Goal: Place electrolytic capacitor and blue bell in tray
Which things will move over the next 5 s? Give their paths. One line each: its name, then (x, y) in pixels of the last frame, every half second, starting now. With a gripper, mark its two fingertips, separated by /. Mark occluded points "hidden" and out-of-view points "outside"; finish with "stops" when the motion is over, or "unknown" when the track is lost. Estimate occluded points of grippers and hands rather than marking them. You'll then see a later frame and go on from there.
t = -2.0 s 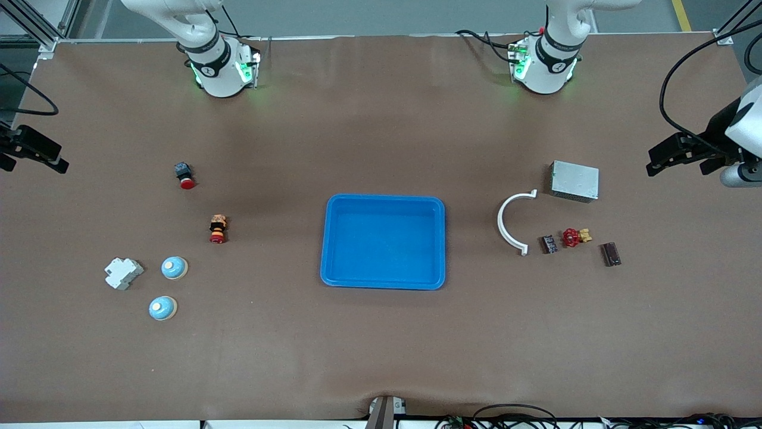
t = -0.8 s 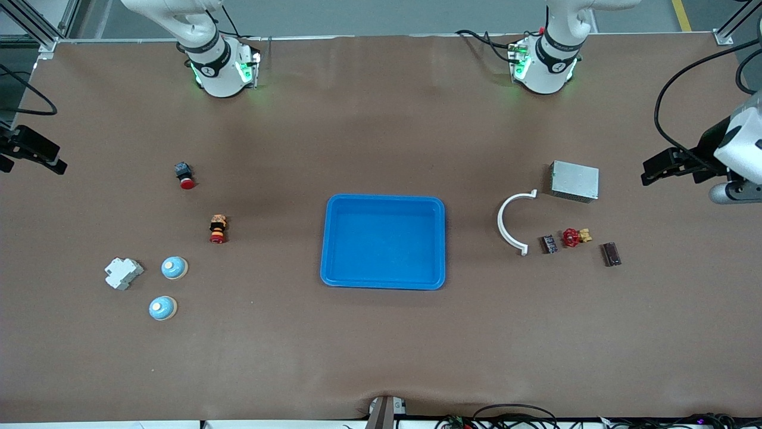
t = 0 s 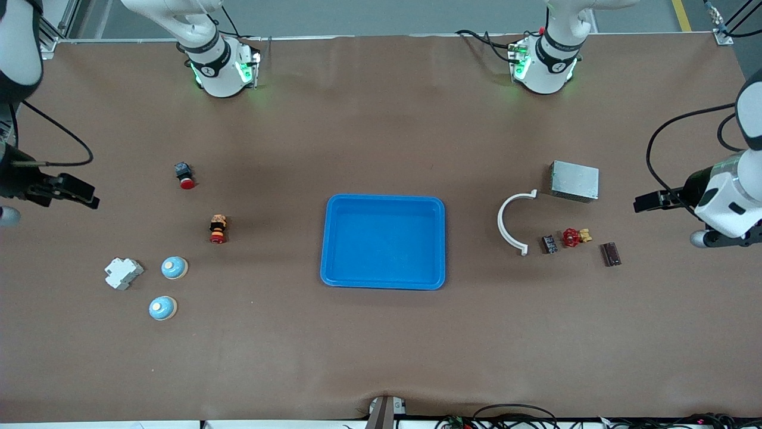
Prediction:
blue bell: (162, 309) (162, 309) (162, 309) (162, 309) (162, 309) (162, 309) (162, 309) (162, 309) (162, 309) (161, 308) (184, 303)
robot's left gripper: (637, 208)/(679, 203) (635, 235)/(673, 228) (624, 257)/(659, 247) (612, 264)/(643, 253) (603, 260)/(634, 250) (599, 259)/(630, 250) (594, 257)/(625, 249) stops
robot's right gripper: (52, 203)/(96, 205) (83, 235)/(123, 237) (106, 265)/(143, 267) (127, 290)/(160, 293) (136, 301)/(168, 304) (138, 308)/(169, 311) (139, 309)/(171, 312) (140, 308)/(172, 311) (141, 308)/(171, 311) (147, 309)/(168, 311) (170, 304)/(190, 308)

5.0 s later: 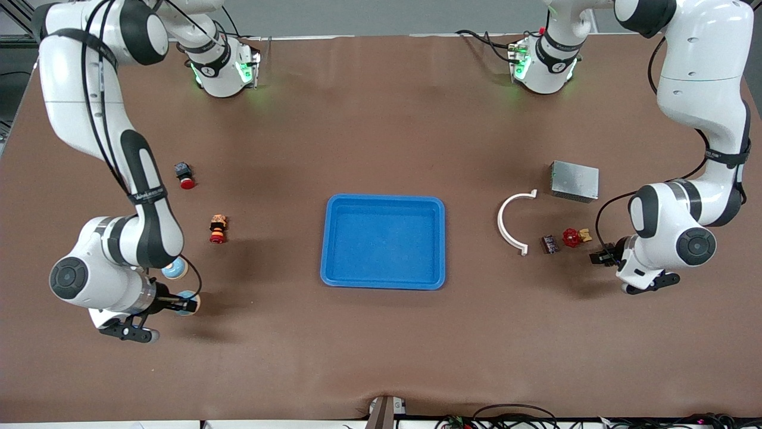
blue bell: (186, 303) (232, 279) (279, 256) (318, 238) (339, 232) (348, 230) (355, 227) (359, 225) stops
dark brown electrolytic capacitor: (610, 254) (614, 256) (618, 257) (614, 256) (589, 251) (539, 248) hidden hidden hidden hidden hidden
robot's left gripper: (595, 257)/(620, 250) (599, 256)/(613, 252) (603, 259)/(614, 256) (615, 256)/(626, 251) (579, 253)/(590, 247) (534, 248)/(543, 240) (483, 238)/(491, 228) (448, 233)/(454, 223) (427, 243)/(432, 232) (415, 236)/(419, 226) (412, 232)/(417, 222)
robot's right gripper: (172, 303)/(192, 307) (215, 284)/(235, 292) (263, 252)/(283, 263) (313, 230)/(331, 242) (330, 223)/(347, 235) (339, 224)/(355, 236) (346, 220)/(361, 232) (353, 218)/(368, 230) (353, 216)/(371, 229) (336, 223)/(363, 239) (268, 261)/(301, 270)

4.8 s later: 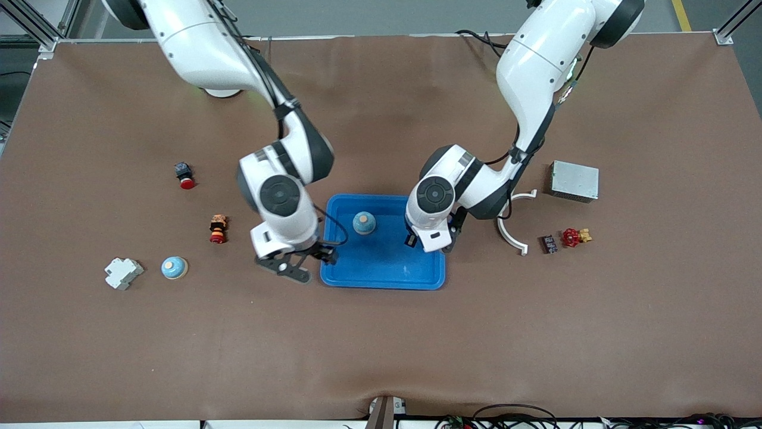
blue bell: (174, 268) (174, 268) (174, 268) (174, 268) (174, 268) (174, 268) (174, 268) (180, 269) (195, 266) (236, 259) (289, 253)
robot's left gripper: (413, 233)/(417, 223) (413, 231)/(417, 222) (412, 238)/(420, 219) (431, 251)/(449, 224) (493, 256)/(520, 233) (566, 234)/(601, 220) (594, 230)/(630, 222) (568, 246)/(600, 240) (539, 258)/(568, 248) (532, 258)/(560, 247) (530, 256)/(559, 245)
robot's right gripper: (293, 249)/(325, 261) (214, 286)/(250, 290) (147, 299)/(183, 298) (144, 292)/(178, 290) (145, 277)/(177, 276) (155, 269)/(185, 268) (158, 268)/(188, 266) (169, 270)/(189, 268) (177, 266)/(198, 265) (222, 258)/(244, 262) (280, 247)/(300, 255)

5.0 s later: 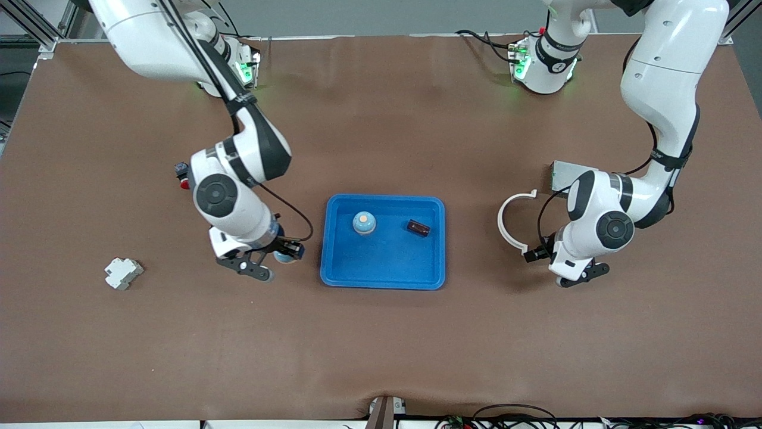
blue bell: (286, 253) (325, 257) (349, 260) (357, 261) stops
black electrolytic capacitor: (549, 244) (548, 244) (547, 244) (550, 246) (530, 252) (495, 261) (461, 266) (431, 265) (417, 263) stops
robot's left gripper: (530, 256)/(559, 246) (530, 255)/(557, 245) (537, 253)/(548, 249) (542, 255)/(553, 250) (545, 260)/(556, 253) (507, 267)/(516, 259) (462, 276)/(469, 267) (429, 273)/(435, 263) (416, 272)/(422, 262) stops
robot's right gripper: (276, 248)/(296, 255) (319, 250)/(338, 260) (342, 252)/(359, 263) (351, 255)/(368, 266) (351, 255)/(368, 266) (351, 255)/(368, 266) (351, 250)/(377, 265) (335, 240)/(365, 256) (273, 264)/(309, 275) (204, 273)/(244, 280) (102, 282)/(148, 280)

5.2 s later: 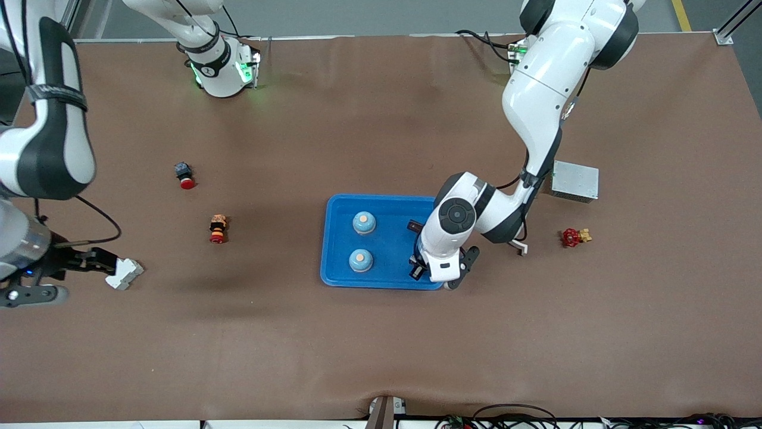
robot's left gripper: (417, 272)/(424, 262) (412, 286)/(429, 261) (425, 291)/(442, 263) (466, 274)/(489, 246) (537, 228)/(571, 206) (607, 178)/(648, 168) (606, 162)/(647, 158) (626, 158)/(670, 154) (657, 163)/(708, 160) (641, 167)/(689, 165) (645, 165)/(694, 164)
robot's right gripper: (64, 275)/(112, 271) (18, 229)/(73, 226) (19, 198)/(71, 196) (25, 189)/(76, 188) (27, 189)/(78, 188) (33, 172)/(82, 173) (35, 168)/(83, 168) (36, 168)/(84, 169) stops

